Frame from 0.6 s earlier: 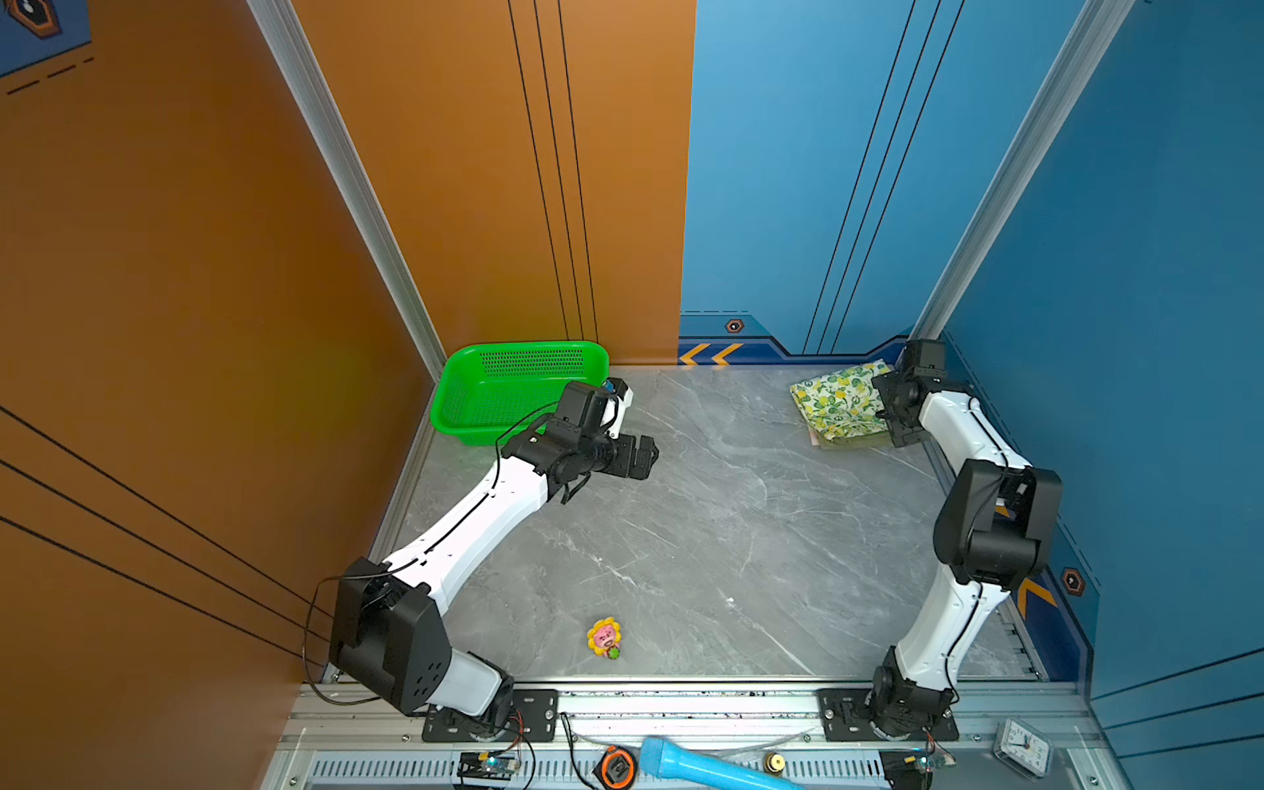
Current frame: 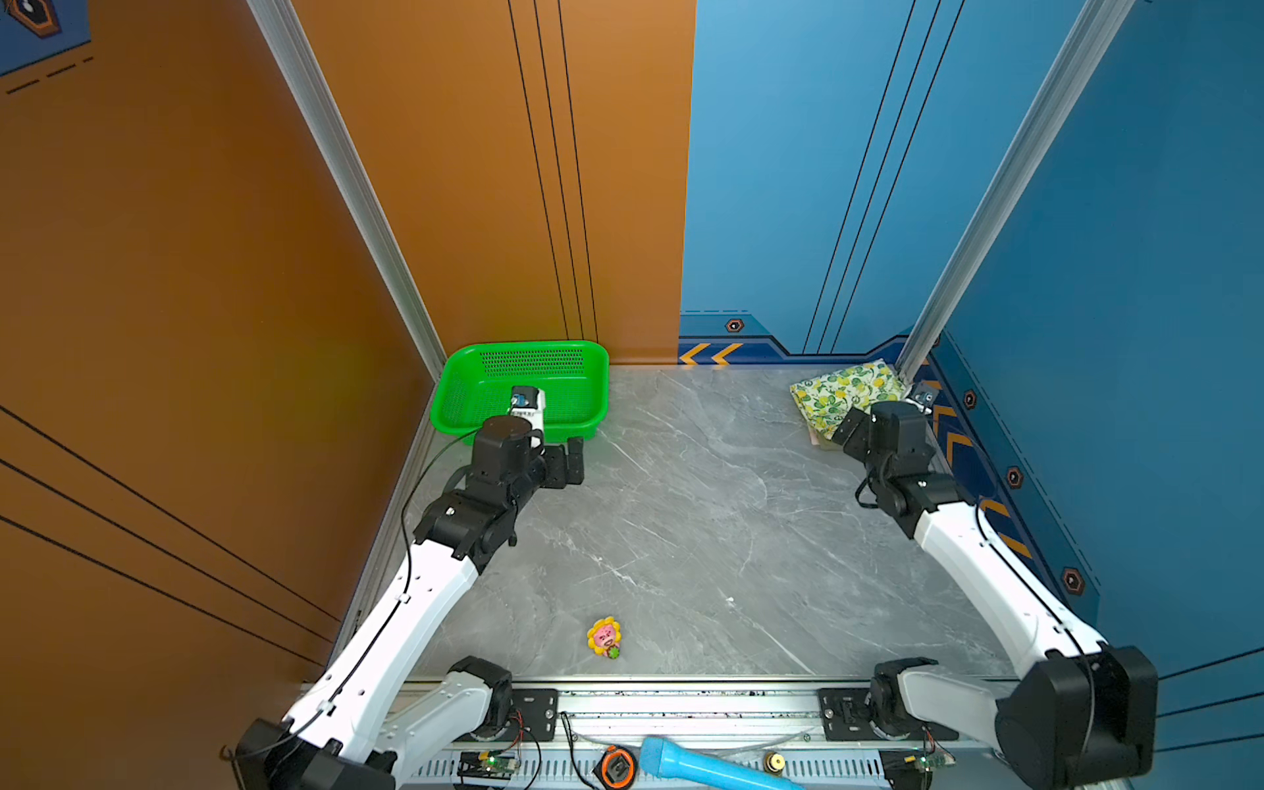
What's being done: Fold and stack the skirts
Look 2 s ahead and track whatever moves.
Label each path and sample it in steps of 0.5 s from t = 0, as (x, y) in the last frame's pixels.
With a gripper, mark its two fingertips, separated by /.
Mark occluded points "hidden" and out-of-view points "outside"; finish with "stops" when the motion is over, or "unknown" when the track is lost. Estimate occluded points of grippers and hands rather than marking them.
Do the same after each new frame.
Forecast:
robot's left gripper: (527, 439)/(581, 442) (479, 493)/(529, 484) (484, 487)/(531, 481) stops
robot's right gripper: (854, 416)/(904, 442) (847, 486)/(902, 502) (841, 483)/(891, 498) (832, 475)/(880, 486) (827, 468)/(876, 477)

